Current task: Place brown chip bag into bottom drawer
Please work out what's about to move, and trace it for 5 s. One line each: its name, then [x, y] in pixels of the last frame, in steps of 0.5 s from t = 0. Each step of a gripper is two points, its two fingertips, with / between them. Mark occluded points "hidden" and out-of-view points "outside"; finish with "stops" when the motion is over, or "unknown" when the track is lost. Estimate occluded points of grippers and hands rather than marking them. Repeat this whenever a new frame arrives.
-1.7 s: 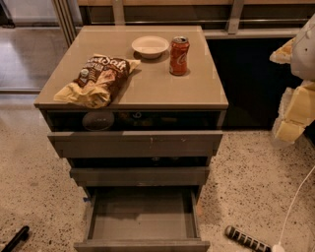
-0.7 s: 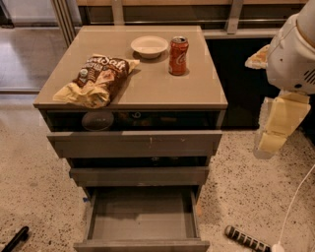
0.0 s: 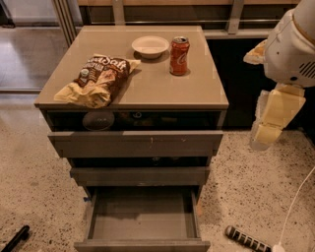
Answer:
gripper: [259, 147]/[245, 59] [250, 126]/[244, 49] [243, 110]/[240, 40] [238, 99]/[237, 37] [230, 96]/[231, 41] [219, 95]/[219, 42] [205, 98]/[201, 42] [195, 96]/[190, 40] [192, 88]/[190, 34] [176, 64]/[182, 19] [174, 67]/[179, 19]

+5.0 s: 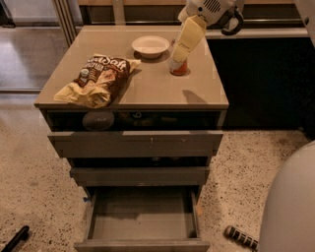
gripper: [174, 67]/[179, 19] [164, 75]/[166, 25] [155, 83]/[152, 31] [135, 91]/[129, 36] [113, 97]/[105, 40] [106, 101]/[96, 45] [108, 104]/[98, 51] [104, 99]/[96, 50] [90, 82]/[85, 36] [80, 75]/[79, 30] [71, 68]/[73, 25]

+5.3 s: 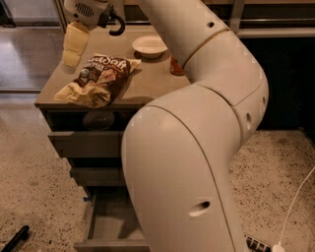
gripper: [67, 70]/[67, 27] [67, 70]/[67, 27] [65, 71]/[64, 29] [72, 75]/[72, 35] [74, 77]/[76, 38] [83, 77]/[88, 43] [88, 79]/[95, 46] [85, 86]/[93, 55] [85, 87]/[93, 61] [87, 85]/[94, 65] [91, 80]/[94, 71]

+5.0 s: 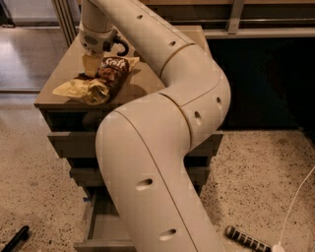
brown chip bag: [98, 80] [99, 78] [100, 78] [114, 75] [135, 70] [157, 75] [168, 81] [191, 81] [198, 83] [193, 90] [181, 108]
gripper: [91, 80]/[94, 71] [94, 77]/[96, 74] [94, 76]/[96, 73] [110, 70]/[112, 68] [135, 63]/[137, 61] [158, 68]/[160, 65] [170, 72]/[172, 69] [193, 71]/[195, 68] [200, 72]/[202, 69] [195, 80]/[197, 77] [184, 97]/[186, 94]

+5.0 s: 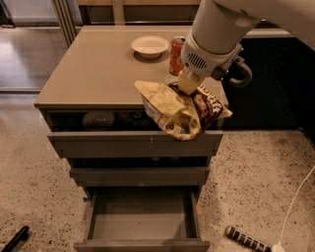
brown chip bag: [181, 108] [184, 113] [194, 125] [196, 139] [194, 152] [189, 164] [183, 178] [179, 197] [175, 216] [167, 217] [160, 218]
gripper: [184, 97]/[186, 94] [186, 103]/[188, 100] [196, 115]/[198, 112] [199, 129]/[201, 126] [196, 142]/[198, 139] [192, 155]/[194, 152] [186, 169]/[188, 166] [180, 189]/[182, 186] [175, 208]/[177, 205] [167, 209]/[169, 206] [159, 210]/[161, 207]

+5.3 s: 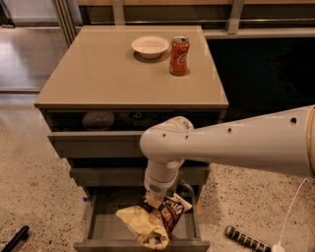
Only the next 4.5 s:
brown chip bag: [155, 219] [156, 214] [156, 201] [156, 205] [151, 216] [148, 219] [148, 219] [148, 219] [147, 225] [147, 229]
gripper: [153, 210]/[155, 207] [155, 206]/[157, 203] [156, 194]/[157, 191] [155, 197]/[157, 194] [150, 208]/[152, 205] [147, 212]/[149, 209] [147, 212]/[149, 209] [147, 212]/[149, 210] [145, 220]/[147, 217] [146, 223]/[148, 220]

